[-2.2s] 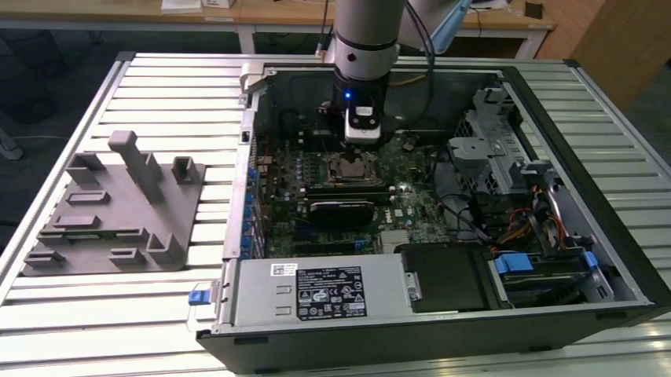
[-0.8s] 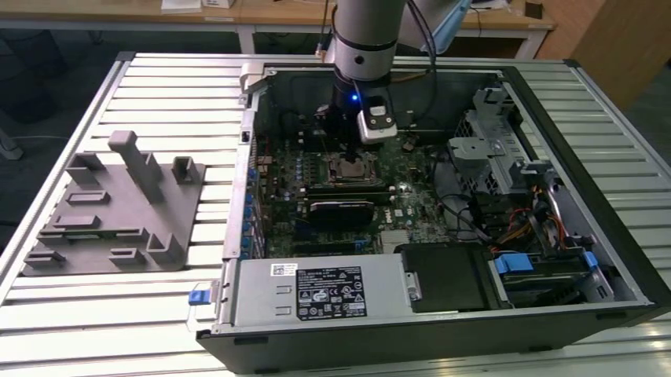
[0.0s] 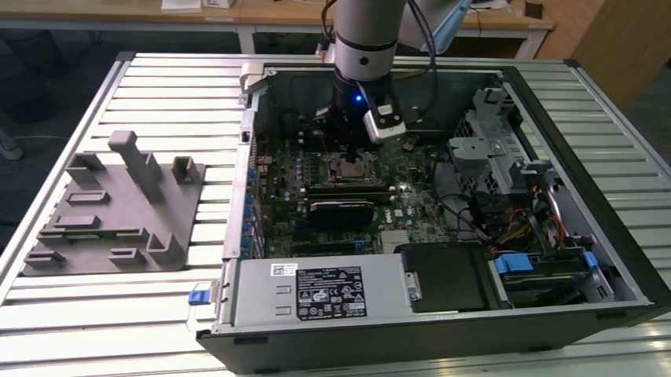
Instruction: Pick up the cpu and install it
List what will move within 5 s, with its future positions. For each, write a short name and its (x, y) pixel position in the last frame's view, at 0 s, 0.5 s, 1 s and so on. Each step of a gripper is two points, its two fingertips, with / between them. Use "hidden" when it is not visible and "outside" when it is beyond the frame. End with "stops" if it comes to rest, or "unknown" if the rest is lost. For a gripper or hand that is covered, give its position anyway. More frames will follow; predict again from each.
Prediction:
gripper: (350, 164)/(350, 164) (350, 165)/(350, 165) (350, 165)/(350, 165) (349, 165)/(348, 165) (345, 166)/(345, 166) (343, 168)/(342, 168) (339, 169)/(339, 169) stops

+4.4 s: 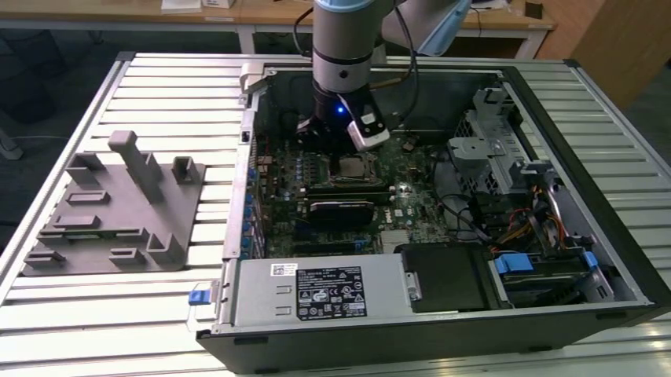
gripper: (334, 172)/(334, 172) (335, 172)/(334, 172) (336, 172)/(336, 172) (338, 172)/(338, 172) (339, 172)/(338, 172) (339, 171)/(338, 171) (339, 168)/(339, 168) (339, 165)/(339, 165) (339, 164)/(339, 164) (345, 164)/(345, 164) (352, 164)/(352, 164)

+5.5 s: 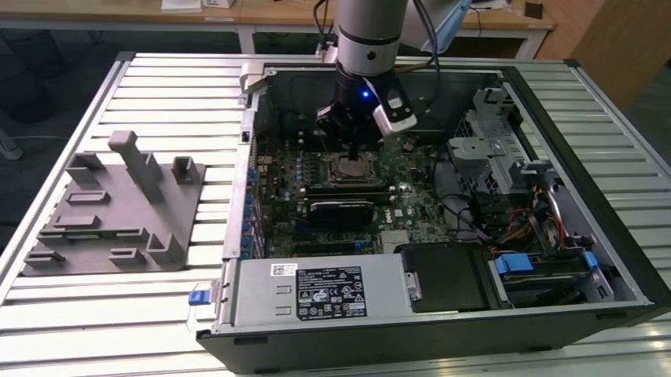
gripper: (352, 162)/(352, 162) (352, 161)/(352, 161) (352, 161)/(352, 161) (350, 161)/(350, 161) (347, 161)/(347, 161) (344, 161)/(344, 161) (341, 161)/(341, 161) (338, 162)/(338, 162) (336, 162)/(335, 162) (333, 162)/(333, 162) (330, 162)/(329, 162)

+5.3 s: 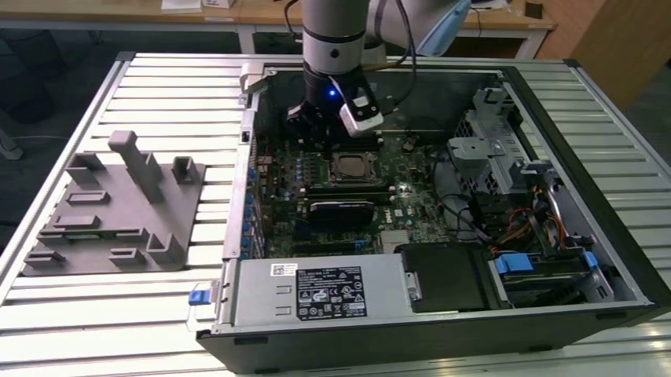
gripper: (328, 162)/(327, 162) (324, 162)/(324, 162) (322, 162)/(321, 162) (319, 162)/(319, 162) (318, 162)/(318, 162) (317, 162)/(317, 162) (315, 159)/(315, 159) (315, 156)/(315, 156) (315, 153)/(315, 153) (315, 150)/(314, 150) (314, 147)/(314, 147)

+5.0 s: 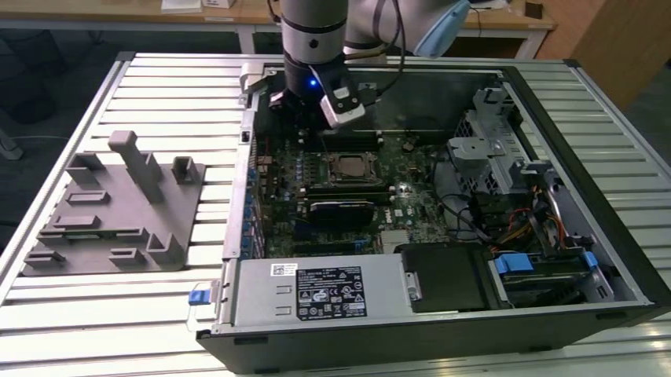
metal CPU socket lever: (323, 142) (323, 142) (323, 142) (323, 142) (323, 142) (324, 142) (328, 142) (338, 143) (346, 146) stops
gripper: (314, 147)/(314, 147) (312, 143)/(312, 143) (311, 139)/(311, 139) (311, 136)/(311, 136) (311, 136)/(311, 136) (314, 136)/(313, 136) (320, 136)/(320, 136) (327, 136)/(327, 136) (333, 136)/(333, 136) (338, 136)/(338, 136) (342, 136)/(342, 136)

